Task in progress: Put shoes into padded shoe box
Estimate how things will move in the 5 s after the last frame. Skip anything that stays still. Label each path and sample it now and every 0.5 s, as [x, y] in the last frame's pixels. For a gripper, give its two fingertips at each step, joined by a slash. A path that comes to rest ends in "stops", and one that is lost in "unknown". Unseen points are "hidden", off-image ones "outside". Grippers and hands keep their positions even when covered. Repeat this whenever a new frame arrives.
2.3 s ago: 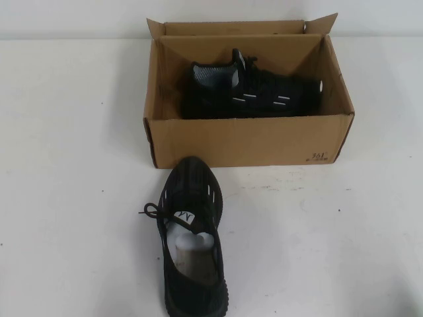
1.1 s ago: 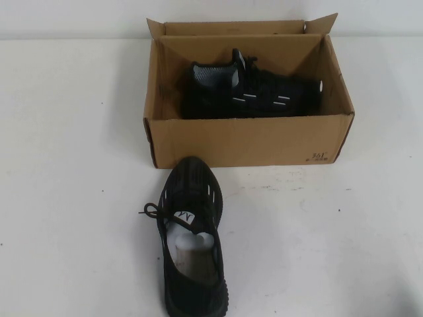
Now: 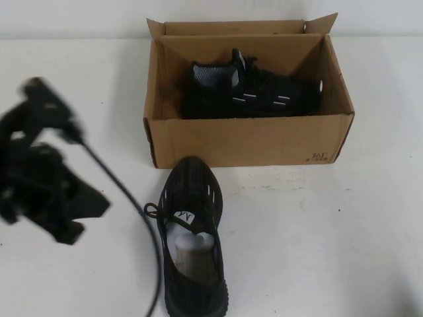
black sneaker with white paper stuffing: [193, 239] [193, 239] [193, 239] [194, 239] [198, 239] [229, 140] [233, 84] [238, 73] [246, 77] [252, 80] [247, 80]
robot's left gripper: [111, 208]/[111, 208] [181, 212]/[183, 230] [195, 203]/[196, 224] [195, 205]/[195, 221] [201, 202]/[201, 203] [211, 96]/[212, 96] [216, 28]/[217, 28] [237, 30]/[238, 30] [266, 43]/[267, 42] [249, 41]/[250, 41] [240, 43]/[241, 43]

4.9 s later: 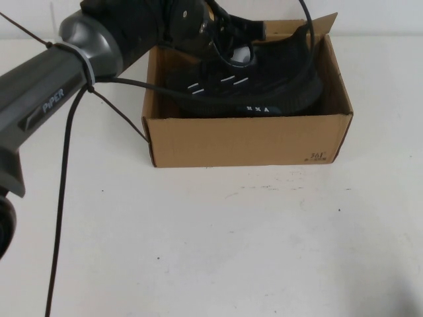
black sneaker with white paper stuffing: [247, 80] [247, 82] [247, 84] [246, 88] [246, 91] [240, 94] [234, 96] [241, 97] [251, 94] [255, 95] [252, 102]
robot's left gripper: [241, 42]/[242, 42] [240, 48]/[241, 48] [245, 53]/[246, 53] [254, 63]/[254, 63] [257, 67]/[259, 66] [241, 86]/[262, 82] [231, 73]/[252, 71] [266, 65]/[266, 65] [281, 58]/[282, 57] [280, 63]/[280, 62] [283, 73]/[284, 73]

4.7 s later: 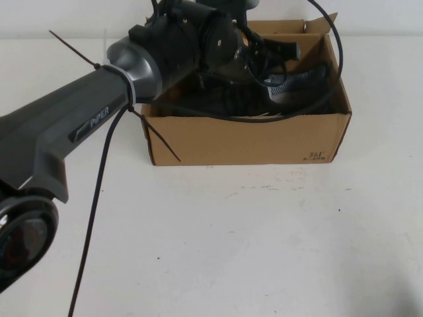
black sneaker with white paper stuffing: [254, 96] [250, 106] [249, 110] stops
robot's left gripper: [281, 64]/[281, 64] [280, 73]/[289, 71] [247, 61]/[274, 60] [190, 68]/[197, 69] [204, 97]/[209, 98] [208, 104]/[212, 105] [203, 88]/[208, 89] [168, 46]/[168, 46] [98, 114]/[98, 114] [77, 174]/[77, 174] [9, 178]/[9, 178]

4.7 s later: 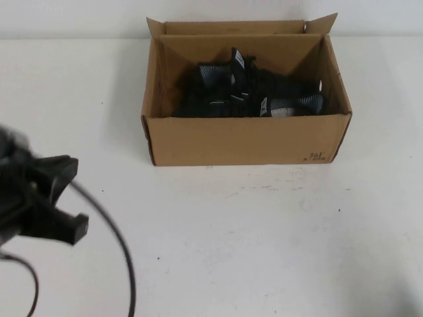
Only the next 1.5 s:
robot's left gripper: [79, 165]/[79, 165] outside outside outside

